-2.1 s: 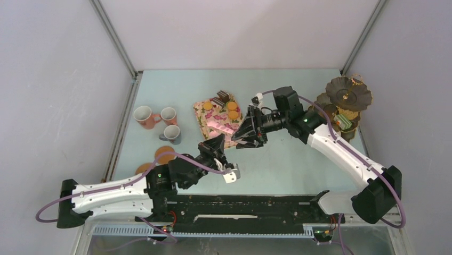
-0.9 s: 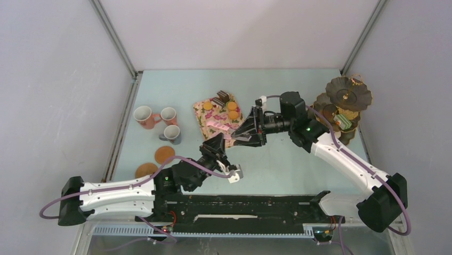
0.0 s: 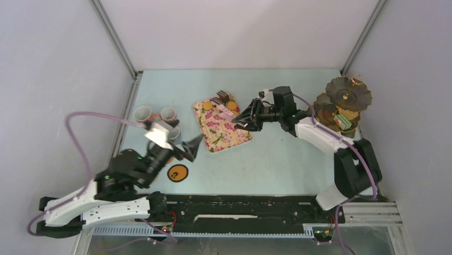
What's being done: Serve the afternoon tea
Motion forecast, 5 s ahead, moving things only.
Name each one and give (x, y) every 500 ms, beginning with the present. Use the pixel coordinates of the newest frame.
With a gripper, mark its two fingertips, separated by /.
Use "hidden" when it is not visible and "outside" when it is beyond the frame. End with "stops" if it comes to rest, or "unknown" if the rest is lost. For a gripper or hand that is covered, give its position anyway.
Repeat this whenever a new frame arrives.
pink-tipped tongs: (234, 117) (233, 108) (234, 97) (236, 95) (236, 95) (236, 92) (234, 89) (232, 86) (229, 88) stops
robot's left gripper: (181, 120)/(204, 134) (173, 119)/(194, 125) (174, 122)/(196, 127) stops
robot's right gripper: (232, 122)/(234, 126) (235, 109)/(236, 113) (237, 99)/(240, 100) (240, 104)/(243, 103) (240, 99)/(245, 98) (239, 96)/(243, 95) (236, 87)/(240, 86) (232, 84)/(237, 83) (230, 88)/(234, 87) (229, 92)/(234, 90) (230, 93)/(234, 92)

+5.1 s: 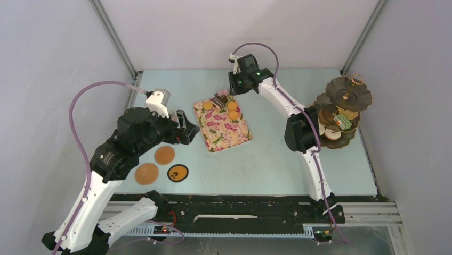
pink-tipped tongs: (228, 90) (233, 89) (237, 85) (235, 87) (243, 101) (244, 101) (245, 102) (244, 103) (248, 96) (243, 99) (230, 117)
robot's left gripper: (178, 124)/(198, 127) (180, 124)/(199, 128) (180, 125)/(199, 129) (180, 125)/(199, 129) (181, 126)/(200, 129) (182, 126)/(201, 129) (187, 126)/(205, 126) (184, 129)/(201, 126) (181, 130)/(198, 127) (196, 118)/(209, 113) (217, 130)/(228, 130)
robot's right gripper: (231, 94)/(235, 93) (235, 92)/(239, 92) (237, 88)/(240, 88) (236, 87)/(240, 86) (233, 92)/(240, 90) (242, 98)/(254, 94) (251, 96)/(260, 100) (251, 101)/(254, 104) (251, 98)/(251, 98) (244, 91)/(244, 91) (231, 113)/(231, 113)

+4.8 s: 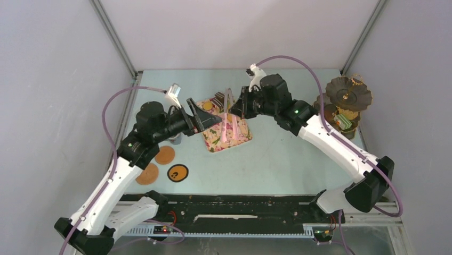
pink-tipped tongs: (230, 116) (230, 119) (230, 122) (230, 126) (232, 129) (231, 150) (231, 174) (231, 185) (231, 185) (231, 183) (231, 179)
robot's left gripper: (210, 123)/(220, 119) (214, 133)/(226, 134) (216, 132)/(224, 133) (217, 133)/(227, 134) (224, 137)/(224, 137) (219, 165)/(219, 165) (222, 182)/(223, 182) (223, 186)/(223, 186) (223, 186)/(223, 186) (224, 185)/(224, 185) (221, 170)/(225, 172)
robot's right gripper: (231, 110)/(231, 110) (231, 112)/(231, 112) (231, 117)/(231, 117) (237, 121)/(237, 121) (231, 123)/(246, 124) (255, 163)/(257, 136) (248, 183)/(238, 160) (242, 187)/(233, 169) (241, 183)/(236, 171) (240, 183)/(235, 172) (240, 184)/(237, 176)

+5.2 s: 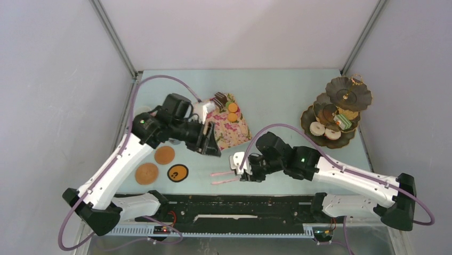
pink-tipped tongs: (230, 176) (237, 124) (229, 110) (226, 109) (225, 111) (225, 111) (224, 110) hidden hidden (231, 118) (235, 120)
robot's left gripper: (211, 151)/(220, 154) (170, 133)/(183, 133) (174, 139)/(186, 137) (178, 136)/(189, 134) (179, 134)/(191, 132) (180, 133)/(191, 132) (179, 133)/(190, 132) (179, 133)/(190, 132) (178, 133)/(189, 132) (179, 132)/(190, 131) (186, 135)/(196, 135)
robot's right gripper: (240, 179)/(239, 172) (245, 134)/(248, 129) (238, 113)/(242, 109) (235, 118)/(239, 113) (234, 119)/(239, 115) (235, 119)/(240, 114) (232, 119)/(236, 115) (226, 117)/(230, 113) (227, 118)/(229, 117) (236, 128)/(238, 126) (235, 131)/(237, 130)

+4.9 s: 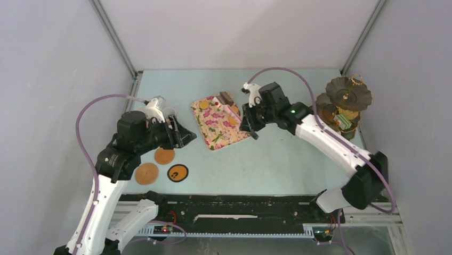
pink-tipped tongs: (236, 118) (230, 137) (234, 144) (239, 139) (238, 142) (238, 143) (238, 140) (238, 136) (237, 135) (235, 133) (232, 131)
chocolate cake slice: (223, 101) (209, 125) (213, 139) (221, 128) (220, 130) (218, 131) (218, 131) (218, 131) (218, 131) (216, 129) (214, 128)
robot's left gripper: (185, 135)/(195, 135) (194, 135)/(204, 131) (207, 124)/(213, 119) (191, 133)/(198, 128) (187, 137)/(194, 132) stops
robot's right gripper: (240, 129)/(243, 127) (231, 144)/(233, 142) (238, 150)/(239, 148) (243, 146)/(245, 144) (239, 153)/(243, 149) (241, 152)/(244, 148) (247, 145)/(251, 141) (241, 140)/(246, 135) (239, 143)/(243, 138) (237, 140)/(242, 135) (235, 139)/(239, 134)

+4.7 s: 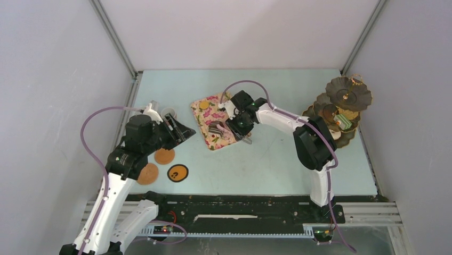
pink-tipped tongs: (234, 132) (232, 131) (237, 127) (242, 123) (236, 124) (239, 127) (241, 131) (241, 130) (259, 123) (290, 123) (320, 124)
chocolate cake slice: (215, 129) (214, 127) (221, 123) (233, 115) hidden (224, 121) (226, 126) (225, 124) (240, 113) (275, 111) (314, 108)
robot's left gripper: (185, 136)/(194, 131) (185, 136)/(194, 131) (186, 138)/(195, 133) (189, 139)/(197, 133) (191, 141)/(198, 135) (191, 141)/(198, 135) (191, 140)/(199, 134) (191, 139)/(198, 134) (193, 139)/(200, 134) (198, 139)/(206, 137) (202, 141)/(212, 141)
robot's right gripper: (237, 140)/(241, 135) (234, 137)/(237, 133) (241, 136)/(242, 135) (253, 126)/(254, 125) (243, 135)/(244, 134) (239, 138)/(241, 136) (241, 138)/(243, 136) (242, 137)/(244, 135) (259, 130)/(262, 128) (292, 134)/(296, 131) (319, 137)/(323, 137)

